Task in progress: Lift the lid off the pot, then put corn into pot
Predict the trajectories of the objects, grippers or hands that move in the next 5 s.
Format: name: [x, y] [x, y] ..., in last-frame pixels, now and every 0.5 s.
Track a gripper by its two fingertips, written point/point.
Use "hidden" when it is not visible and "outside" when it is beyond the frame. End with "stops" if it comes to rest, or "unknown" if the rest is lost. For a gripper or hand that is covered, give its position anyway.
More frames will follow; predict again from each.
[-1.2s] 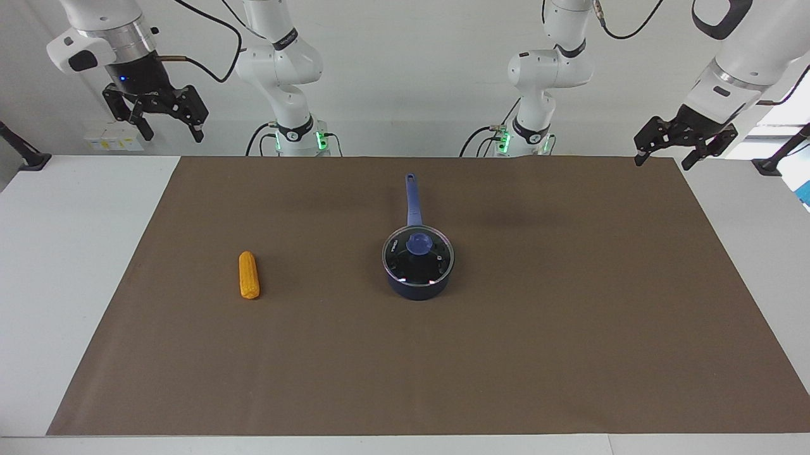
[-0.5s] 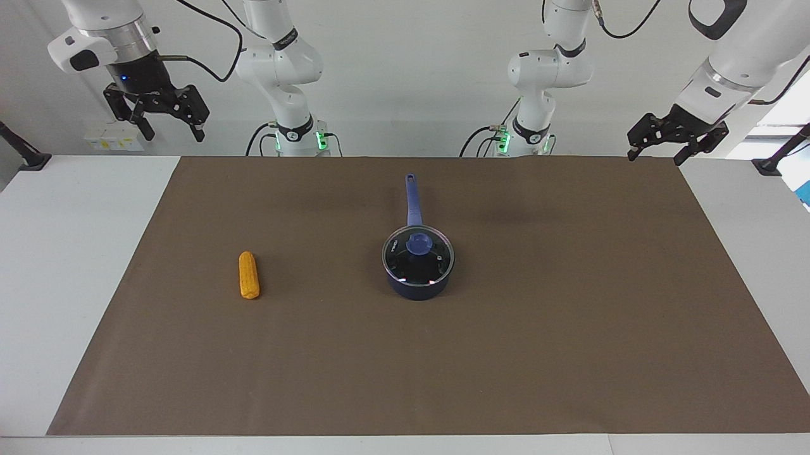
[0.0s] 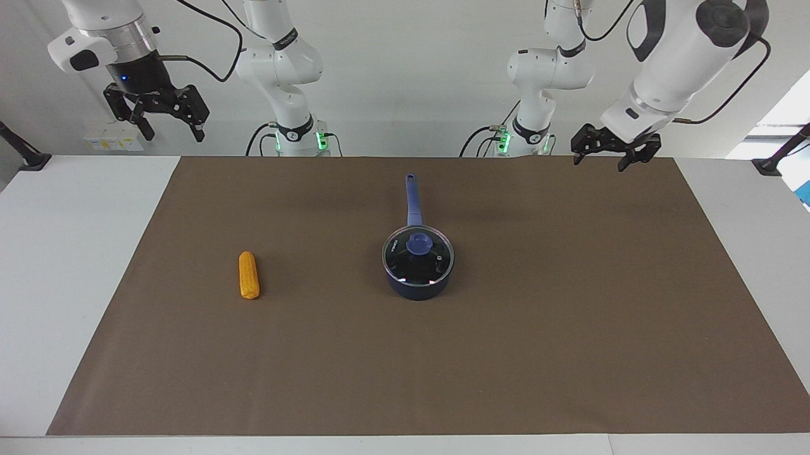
glass lid with blue knob: [418, 254] [418, 254] [418, 254] [418, 254] [418, 254] [416, 254] [437, 246] [492, 255] [557, 267] [611, 272] [631, 278]
yellow corn cob: [249, 274] [249, 274] [249, 274] [249, 274] [249, 274] [249, 274] [250, 277] [254, 267] [269, 253] [326, 244] [393, 249]
robot's left gripper: [574, 162]/[615, 168] [513, 179]/[553, 182] [451, 210]/[489, 210] [409, 244]/[445, 242] [395, 249]/[431, 245] [406, 252]/[427, 249] [419, 239]/[437, 236] [481, 251]/[497, 245] [551, 269]/[566, 264] [610, 272]/[625, 270] [626, 275]/[647, 277]
robot's right gripper: [152, 137]/[199, 139] [152, 137]/[199, 139] [178, 182]/[222, 183] [202, 254]/[244, 249] [219, 287]/[257, 276] [232, 286]/[267, 273] [238, 285]/[263, 275] [244, 283]/[258, 279] [256, 248]/[272, 245] [317, 244]/[333, 243] [391, 245]/[406, 244]

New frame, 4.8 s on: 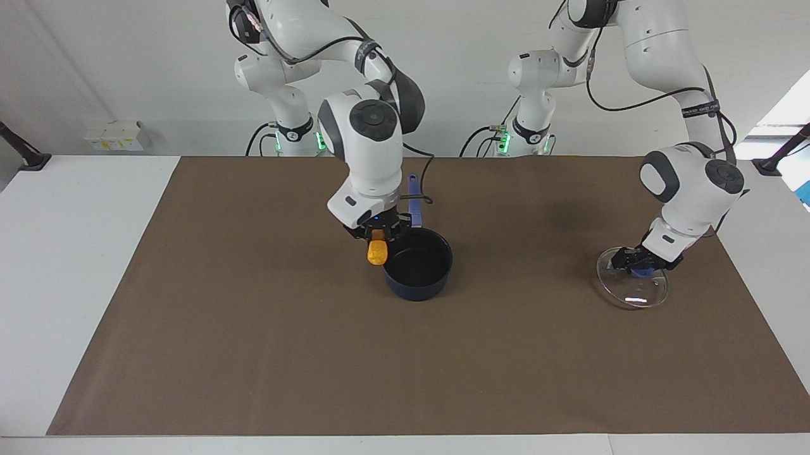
yellow corn cob: [377, 248] [414, 250] [418, 259] [418, 260] stops
robot's left gripper: [626, 275]/[642, 275] [620, 274]/[655, 277] [612, 273]/[648, 272] [623, 232]/[663, 231] [629, 195]/[671, 196] [629, 191]/[672, 193] [628, 188]/[673, 190] [633, 188]/[678, 189] [635, 188]/[680, 189] [635, 188]/[680, 189] [628, 185]/[673, 187]
robot's right gripper: [369, 245]/[384, 245] [406, 249]/[420, 248] [410, 259]/[423, 258] [409, 261]/[423, 260] [401, 257]/[431, 255] [356, 229]/[397, 229] [269, 204]/[314, 208] [217, 148]/[263, 154] [164, 120]/[211, 125] [176, 132]/[221, 135] [179, 132]/[225, 135]

